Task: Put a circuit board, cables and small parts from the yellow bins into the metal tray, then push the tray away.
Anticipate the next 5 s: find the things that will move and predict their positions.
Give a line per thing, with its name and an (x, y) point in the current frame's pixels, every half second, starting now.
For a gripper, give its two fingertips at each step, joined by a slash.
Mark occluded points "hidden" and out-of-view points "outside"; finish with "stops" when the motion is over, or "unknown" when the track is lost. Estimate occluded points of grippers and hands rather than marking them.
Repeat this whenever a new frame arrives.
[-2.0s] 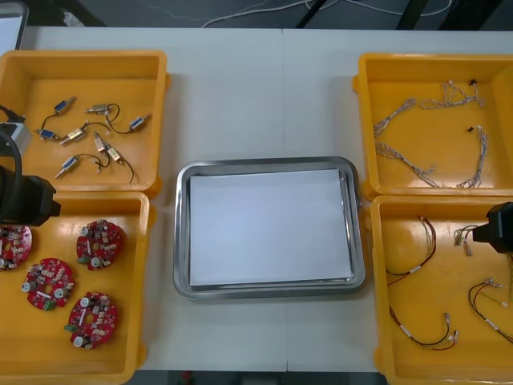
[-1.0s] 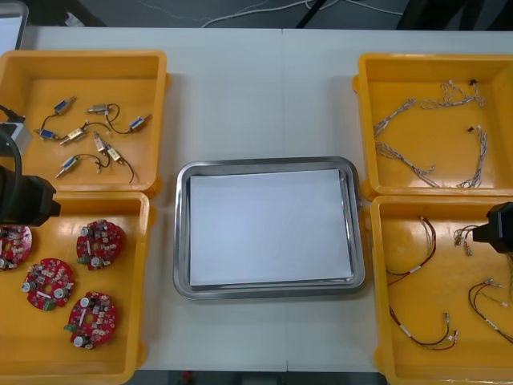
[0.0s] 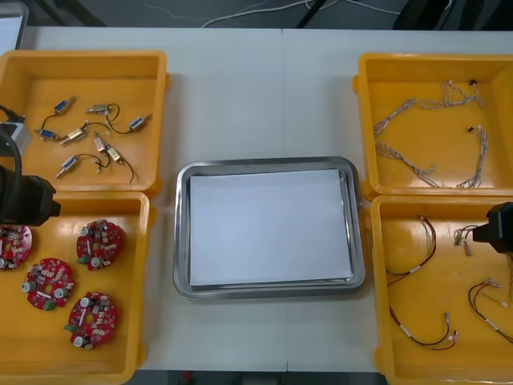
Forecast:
robot's left gripper: (57, 211)/(26, 210) (57, 211)/(26, 210) (57, 211)/(26, 210) (57, 211)/(26, 210) (57, 211)/(26, 210) (56, 211)/(26, 210) (56, 211)/(26, 210) (53, 221)/(24, 220) (46, 226)/(18, 226) (25, 258)/outside (29, 278)/(5, 267)
robot's right gripper: (474, 237)/(505, 242) (474, 237)/(505, 242) (474, 237)/(505, 242) (474, 237)/(505, 242) (474, 237)/(505, 242) (474, 237)/(505, 242) (474, 237)/(505, 242) (474, 237)/(505, 242) (476, 263)/(505, 264) (491, 296)/outside (490, 304)/(511, 288)

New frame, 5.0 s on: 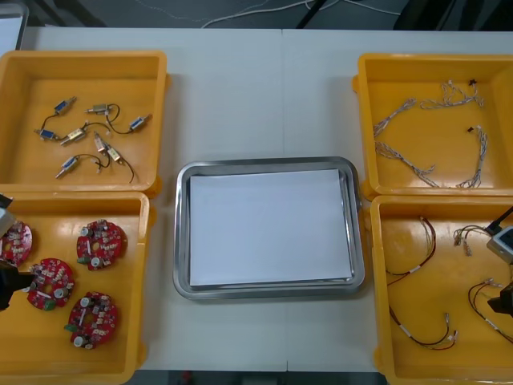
round red circuit board: (48, 284) (48, 284) (48, 284) (48, 284) (48, 284) (48, 284) (48, 284) (49, 283) (52, 281) (33, 265) (25, 251)
red, black and yellow cable: (491, 316) (491, 316) (491, 316) (491, 316) (491, 316) (491, 316) (491, 316) (491, 310) (496, 293) (497, 259) (469, 234)
robot's left gripper: (29, 278)/(5, 267) (37, 283)/(13, 275) (38, 293)/(18, 282) (43, 308)/(25, 298) (51, 310)/(36, 301) (56, 314)/(41, 305) (55, 316)/(41, 307) (58, 310)/(47, 302) (53, 307)/(50, 305) (26, 292)/(23, 289) (22, 278)/(19, 276)
robot's right gripper: (490, 304)/(511, 288) (492, 311)/(510, 293) (493, 327)/(511, 309) (486, 333)/(503, 315) (484, 333)/(501, 315) (481, 337)/(498, 319) (486, 331)/(491, 326) (486, 325)/(486, 324) (491, 298)/(492, 297) (493, 268)/(493, 268) (461, 237)/(462, 236)

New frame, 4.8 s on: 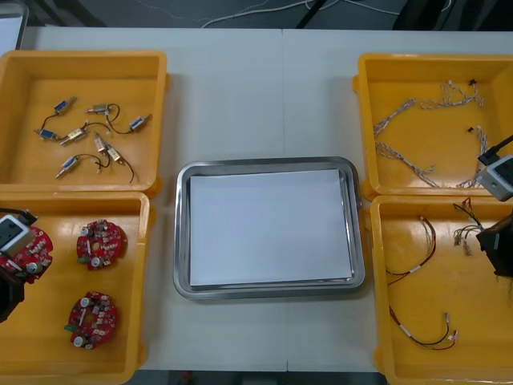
round red circuit board: (25, 254) (26, 247) (49, 241) (81, 237) (111, 235) (137, 234) hidden hidden hidden hidden hidden
red, black and yellow cable: (487, 237) (443, 229) (444, 216) (447, 210) (451, 209) (459, 206) (462, 205) stops
robot's left gripper: (21, 282)/(18, 280) (26, 276)/(22, 275) (50, 270)/(46, 269) (86, 264)/(82, 263) (119, 260)/(115, 260) (147, 257)/(142, 257) (171, 248)/(167, 248) (200, 258)/(196, 258) (220, 264)/(216, 264) (227, 268)/(223, 268) (225, 269)/(221, 269)
robot's right gripper: (482, 240)/(483, 240) (435, 232)/(436, 232) (431, 220)/(432, 220) (440, 211)/(441, 210) (443, 210)/(444, 209) (451, 206)/(451, 206) (454, 205)/(455, 204) stops

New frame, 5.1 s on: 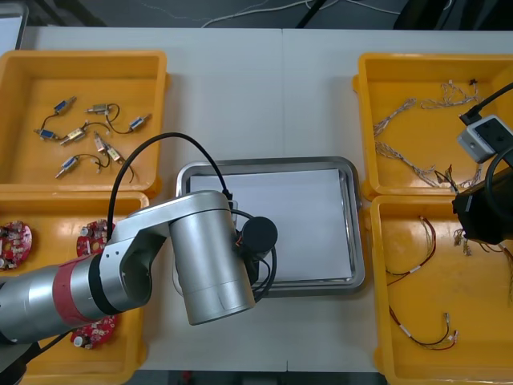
red, black and yellow cable: (464, 206) (463, 207) (452, 209) (421, 217) (387, 232) (358, 244) (337, 246) hidden hidden hidden (297, 251)
robot's left gripper: (226, 270)/(222, 270) (238, 270)/(212, 269) (247, 266)/(219, 265) (216, 237)/(187, 239) (163, 196)/(132, 196) (122, 160)/(91, 162) (92, 138)/(61, 137) (74, 116)/(46, 120) (71, 120)/(44, 116) (58, 132)/(38, 118) (53, 146)/(33, 132)
robot's right gripper: (456, 206)/(457, 205) (455, 207)/(456, 206) (445, 209)/(445, 209) (413, 215)/(414, 214) (377, 236)/(377, 235) (350, 252)/(350, 252) (327, 246)/(327, 246) (301, 244)/(302, 243) (291, 254)/(291, 254) (287, 261)/(291, 243) (290, 264)/(296, 237)

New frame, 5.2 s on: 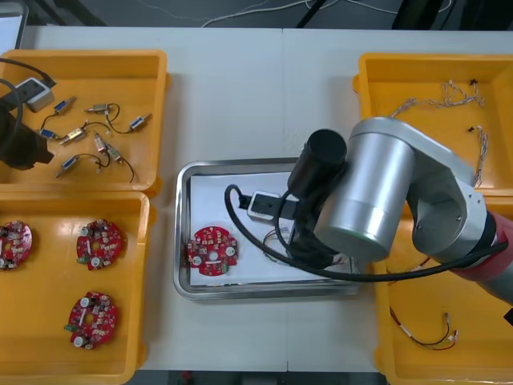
small blue solenoid with black wire: (75, 164) (75, 164) (75, 164) (75, 164) (75, 163) (75, 161) (72, 157) (71, 158) (89, 161) (122, 165) hidden
robot's left gripper: (50, 157)/(30, 143) (52, 155)/(31, 141) (69, 162)/(49, 148) (78, 170)/(59, 157) (79, 166)/(67, 158) (78, 163)/(72, 159) (72, 157)/(65, 152) (69, 158)/(63, 152) (93, 163)/(84, 161) (119, 175)/(110, 175) (164, 173)/(154, 174)
robot's right gripper: (297, 254)/(304, 228) (315, 220)/(333, 198) (341, 180)/(367, 170) (381, 146)/(409, 149) (423, 130)/(452, 137) (452, 138)/(481, 149) (464, 143)/(490, 155) (465, 136)/(489, 149) (473, 126)/(496, 138) (474, 124)/(497, 136) (475, 129)/(499, 138)

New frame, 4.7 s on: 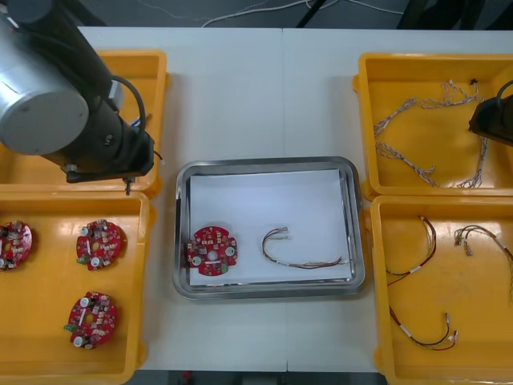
small blue solenoid with black wire: (136, 167) hidden hidden hidden hidden hidden hidden hidden hidden (213, 195) (213, 195)
twisted white cable: (478, 159) (478, 159) (478, 159) (477, 159) (474, 158) (470, 158) (467, 157) (458, 154) (449, 151) (442, 149) (442, 149)
robot's left gripper: (136, 171)/(127, 173) (178, 179)/(168, 179) (199, 187)/(190, 187) (204, 194)/(195, 194) (208, 196)/(199, 195) (212, 199)/(203, 199) (213, 196)/(205, 196) (219, 197)/(198, 196) (228, 194)/(203, 193) (224, 175)/(195, 175) (180, 157)/(151, 161)
robot's right gripper: (473, 128)/(497, 137) (473, 129)/(497, 137) (469, 132)/(492, 141) (472, 134)/(488, 141) (480, 139)/(480, 139) (479, 144)/(480, 144) (476, 127)/(476, 128) (456, 115)/(456, 115) (444, 112)/(469, 118) (446, 130)/(472, 132) (437, 152)/(461, 155)

